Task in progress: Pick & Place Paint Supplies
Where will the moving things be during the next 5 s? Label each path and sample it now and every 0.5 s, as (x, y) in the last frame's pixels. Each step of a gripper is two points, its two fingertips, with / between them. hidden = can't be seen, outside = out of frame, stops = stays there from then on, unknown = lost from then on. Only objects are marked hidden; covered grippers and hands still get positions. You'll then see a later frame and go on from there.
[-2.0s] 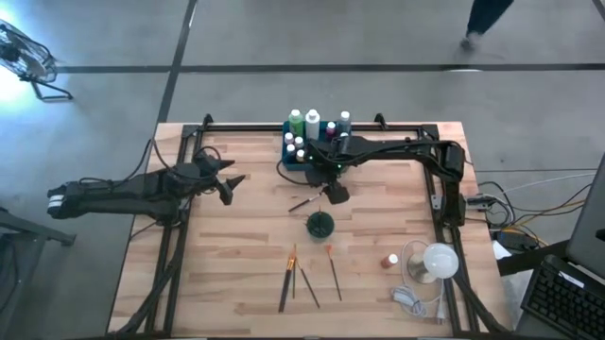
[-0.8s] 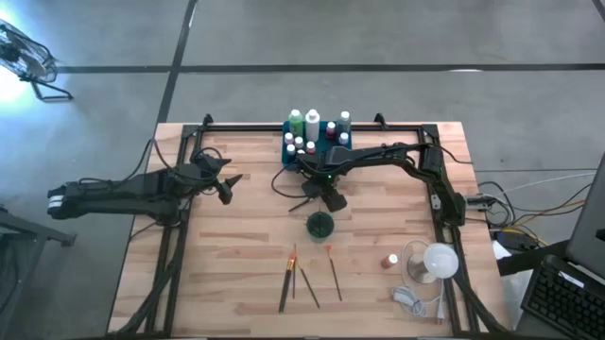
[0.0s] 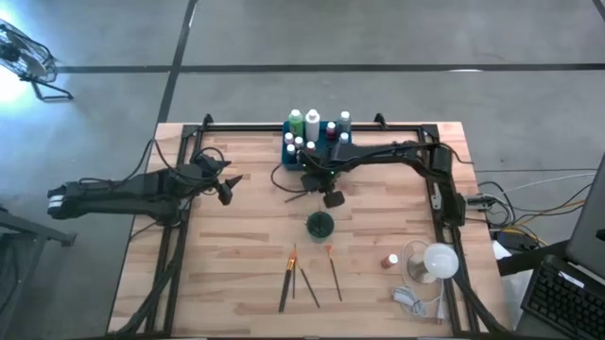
paintbrush with silver ferrule: (302, 195) (306, 169) (313, 169) (315, 196) (315, 217) (317, 232) (320, 229) (323, 224) stops
robot's right gripper: (317, 190)/(317, 190) (318, 156)/(318, 156) (327, 151)/(327, 151) (338, 179)/(338, 179) (335, 199)/(335, 199) (328, 218)/(328, 218) (332, 224)/(332, 224) (335, 204)/(335, 204) (334, 204)/(334, 204) (330, 204)/(329, 204) (328, 208)/(328, 208)

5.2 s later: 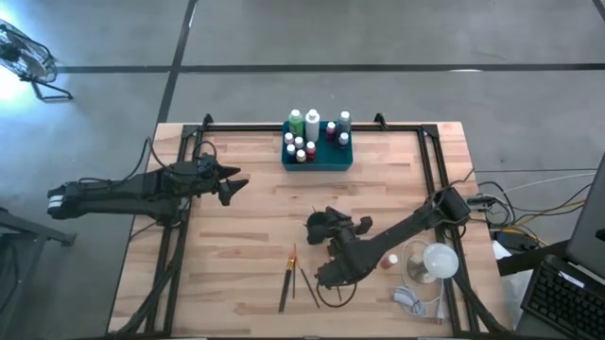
robot's left gripper: (239, 168)/(247, 179) (239, 168)/(247, 179) (239, 168)/(247, 179) (239, 168)/(247, 179) (239, 168)/(247, 179) (240, 167)/(247, 178) (243, 162)/(247, 175) (246, 171)/(244, 188) (251, 189)/(249, 209) (257, 215)/(259, 232) (269, 235)/(274, 252)
robot's right gripper: (328, 208)/(327, 208) (331, 207)/(324, 208) (341, 210)/(337, 203) (366, 199)/(365, 194) (365, 189)/(365, 189) (366, 201)/(366, 201) (382, 191)/(382, 191) (387, 189)/(387, 189) (390, 190)/(390, 189) (385, 190)/(385, 190) (384, 177)/(384, 177)

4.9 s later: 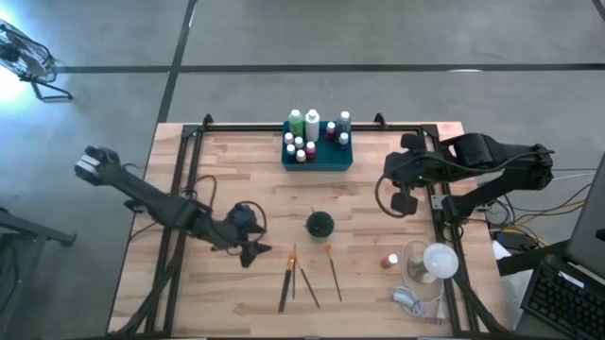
robot's left gripper: (267, 231)/(272, 248) (273, 240)/(283, 253) (288, 251)/(297, 263) (283, 251)/(295, 261) (285, 259)/(297, 269) (285, 262)/(298, 272) (281, 252)/(295, 260) (282, 250)/(295, 258) (281, 250)/(294, 257) stops

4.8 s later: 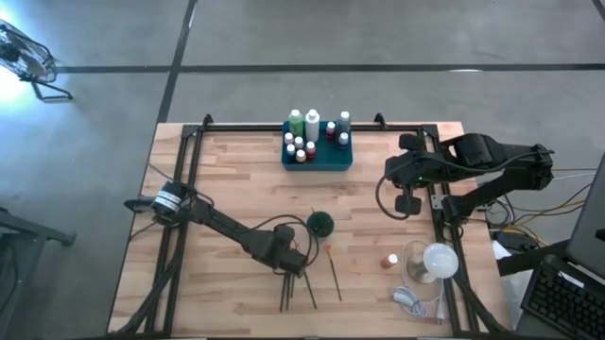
black paintbrush with orange bristles: (284, 283) (284, 283) (280, 282) (276, 285) (275, 279) (297, 258) (320, 237) (334, 218) (319, 205) (322, 206) (321, 210)
robot's left gripper: (281, 250)/(291, 256) (284, 253)/(289, 255) (286, 255)/(286, 255) (289, 259)/(289, 259) (291, 253)/(291, 253) (316, 239)/(316, 239) (342, 224)/(342, 224) (340, 209)/(340, 209) (318, 194)/(318, 194) (324, 193)/(324, 193) (321, 200)/(321, 200)

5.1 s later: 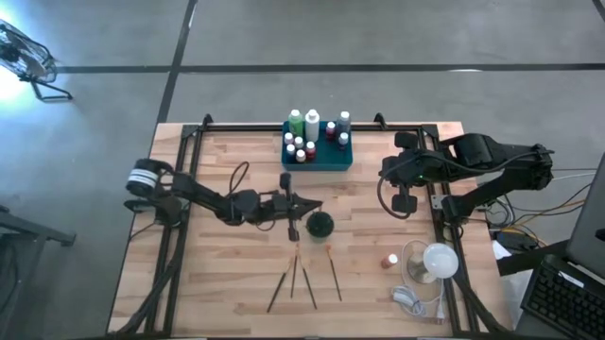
black paintbrush with orange bristles: (320, 211) (321, 217) (321, 223) stops
robot's left gripper: (321, 202)/(321, 202) (324, 211)/(324, 211) (324, 215)/(324, 215) (324, 213)/(324, 221) (320, 207)/(320, 221) (290, 221)/(292, 235) (277, 247)/(283, 258) (288, 254)/(295, 262) stops

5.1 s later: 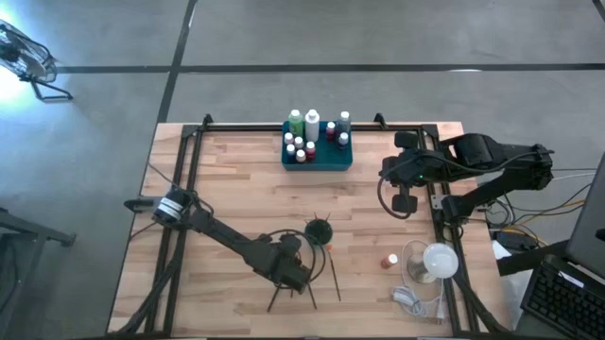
black paintbrush with gold ferrule: (280, 285) (279, 285) (279, 285) (281, 277) (283, 263) (286, 249) (313, 242) (326, 233) (320, 223) (322, 225) (325, 228)
robot's left gripper: (286, 255)/(294, 261) (285, 256)/(293, 263) (285, 254)/(292, 261) (286, 256)/(289, 258) (287, 256)/(287, 256) (285, 239)/(285, 239) (328, 238)/(328, 238) (332, 224)/(332, 224) (320, 215)/(320, 215) (331, 223)/(331, 223) (331, 223)/(331, 223)

